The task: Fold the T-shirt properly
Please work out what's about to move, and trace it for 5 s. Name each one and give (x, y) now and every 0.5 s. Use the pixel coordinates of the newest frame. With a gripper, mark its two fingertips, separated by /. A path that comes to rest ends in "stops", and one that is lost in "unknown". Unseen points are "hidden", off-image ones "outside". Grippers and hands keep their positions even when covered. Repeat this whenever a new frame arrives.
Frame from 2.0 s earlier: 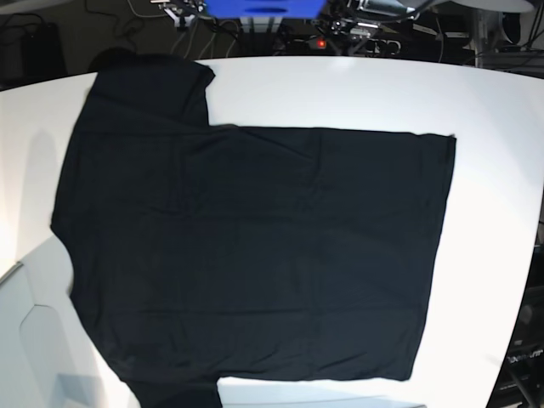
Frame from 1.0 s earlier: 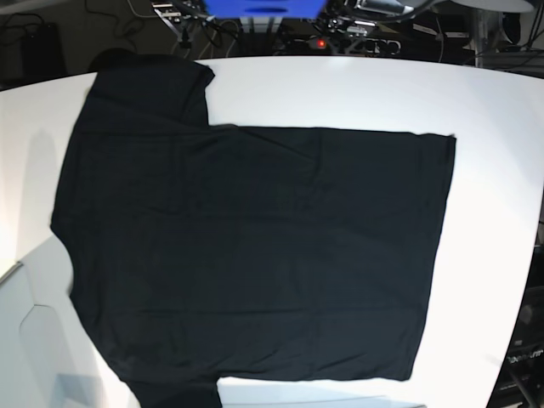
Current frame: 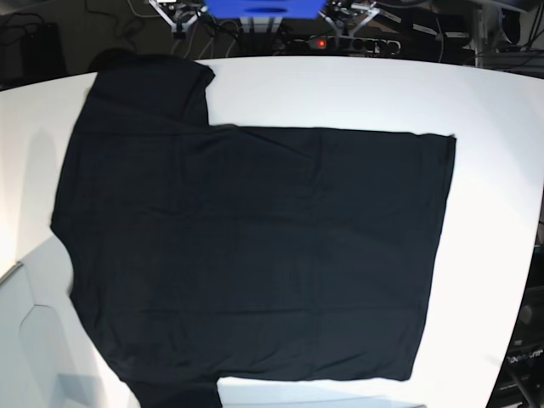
robot's left gripper: (338, 13)/(338, 13) outside (392, 18)/(392, 18) (444, 80)/(444, 80) (459, 115)/(437, 115) (465, 137)/(446, 141) (472, 145)/(455, 151) (459, 146)/(442, 150) (460, 137)/(443, 141) (451, 138)/(450, 139) (451, 138)/(450, 138)
robot's right gripper: (191, 10)/(190, 10) outside (160, 0)/(159, 0) (150, 40)/(149, 40) (162, 70)/(135, 72) (157, 84)/(129, 86) (152, 85)/(124, 87) (152, 87)/(124, 89) (152, 87)/(124, 89) (123, 91)/(95, 91) (103, 107)/(77, 105)

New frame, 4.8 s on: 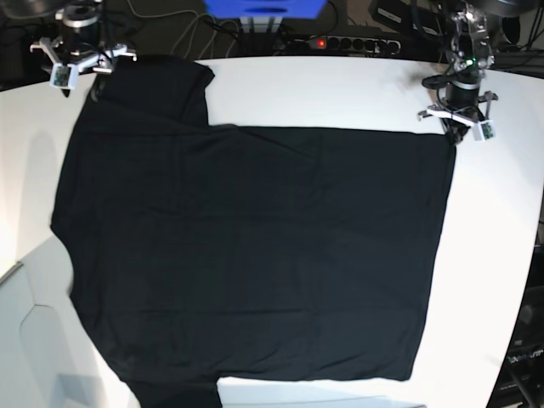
black T-shirt: (239, 241) (239, 241) (239, 241) (240, 240) (240, 236) (239, 231) (238, 228) (239, 237) (244, 257) (247, 265) (248, 268)
robot's left gripper: (451, 138)/(450, 138) (451, 138)/(450, 138) (451, 138)/(450, 138) (452, 137)/(451, 137) (458, 135)/(458, 136) (456, 109)/(455, 109) (456, 110)/(455, 110) (461, 143)/(460, 143) (461, 193)/(460, 193) (462, 211)/(461, 211) (461, 211)/(461, 211)
robot's right gripper: (101, 98)/(74, 96) (97, 108)/(72, 107) (109, 90)/(86, 88) (107, 91)/(105, 91) (85, 109)/(83, 109) (76, 94)/(74, 94) (67, 89)/(65, 90) (63, 147)/(62, 147) (84, 213)/(82, 213) (89, 259)/(88, 259) (98, 279)/(96, 279)

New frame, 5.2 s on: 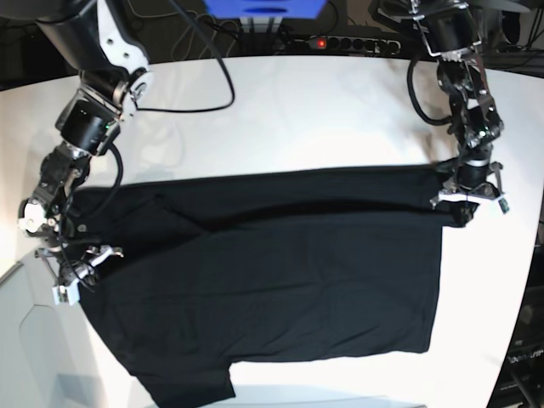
robot's left gripper: (462, 222)/(461, 222) (460, 228)/(459, 229) (456, 232)/(445, 239) (464, 203)/(451, 211) (451, 190)/(439, 198) (454, 180)/(442, 187) (446, 183)/(444, 184) (446, 182)/(445, 183) (447, 178)/(446, 179) (448, 173)/(446, 174) (473, 181)/(472, 182)
robot's right gripper: (99, 280)/(98, 280) (97, 281)/(95, 281) (94, 281)/(92, 281) (89, 283)/(71, 283) (80, 263)/(60, 265) (76, 256)/(56, 258) (70, 226)/(52, 226) (62, 215)/(45, 213) (68, 203)/(51, 202) (62, 197)/(59, 197) (39, 210)/(36, 210)

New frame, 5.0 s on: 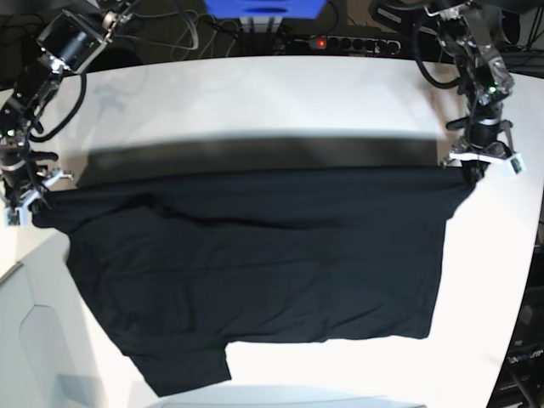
black T-shirt: (249, 261) (250, 260) (249, 244) (247, 211) (246, 186) (244, 182) stops
robot's left gripper: (473, 181)/(472, 182) (482, 208)/(480, 208) (471, 166)/(470, 167) (464, 118)/(462, 118) (463, 92)/(462, 93) (462, 91)/(460, 91) (471, 85)/(451, 95) (518, 138)/(492, 157) (499, 214)/(472, 231) (477, 260)/(448, 273) (471, 263)/(444, 276)
robot's right gripper: (39, 210)/(36, 210) (34, 242)/(31, 242) (50, 180)/(47, 180) (52, 137)/(49, 138) (56, 103)/(53, 104) (56, 93)/(53, 94) (54, 101)/(35, 103) (47, 187)/(25, 188) (118, 288)/(99, 289) (105, 300)/(89, 295) (115, 279)/(98, 277)

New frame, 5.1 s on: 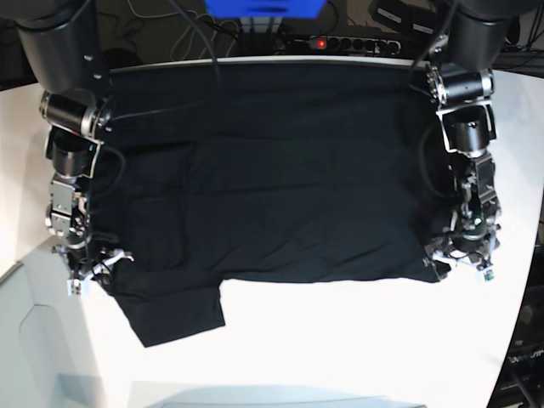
black T-shirt: (244, 182) (244, 182) (244, 182) (245, 179) (247, 174) (249, 169) (244, 154) stops
robot's left gripper: (468, 264)/(440, 276) (458, 258)/(430, 270) (445, 267)/(415, 273) (433, 268)/(429, 269) (429, 265)/(428, 265) (454, 254)/(452, 255) (446, 194)/(445, 194) (461, 189)/(439, 196) (473, 197)/(452, 206) (457, 202)/(439, 208) (451, 206)/(450, 206)
robot's right gripper: (114, 279)/(101, 277) (111, 277)/(109, 277) (111, 275)/(109, 275) (111, 275)/(109, 275) (106, 280)/(104, 279) (88, 272)/(86, 272) (91, 213)/(88, 214) (98, 211)/(85, 212) (100, 220)/(85, 222) (100, 221)/(84, 222) (96, 248)/(78, 250)

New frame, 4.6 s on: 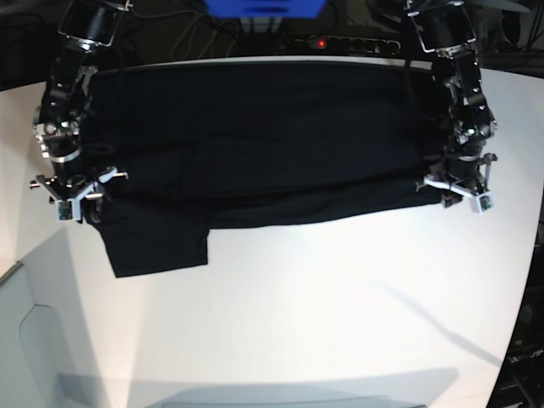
black T-shirt: (242, 150) (242, 150) (242, 150) (242, 150) (242, 150) (242, 150) (244, 149) (249, 144) (254, 136) (254, 132) (254, 131)
robot's left gripper: (452, 203)/(444, 205) (453, 210)/(452, 211) (453, 210)/(452, 210) (454, 211)/(453, 212) (454, 212)/(453, 212) (454, 212)/(453, 212) (458, 221)/(457, 221) (467, 212)/(466, 212) (473, 193)/(472, 193) (479, 187)/(478, 188) (472, 164)/(471, 164)
robot's right gripper: (100, 221)/(85, 222) (99, 264)/(76, 265) (116, 283)/(97, 278) (135, 275)/(115, 274) (121, 270)/(100, 271) (125, 248)/(105, 249) (105, 257)/(103, 257) (102, 208)/(100, 208) (94, 148)/(92, 149) (94, 124)/(92, 124) (93, 125)/(91, 126)

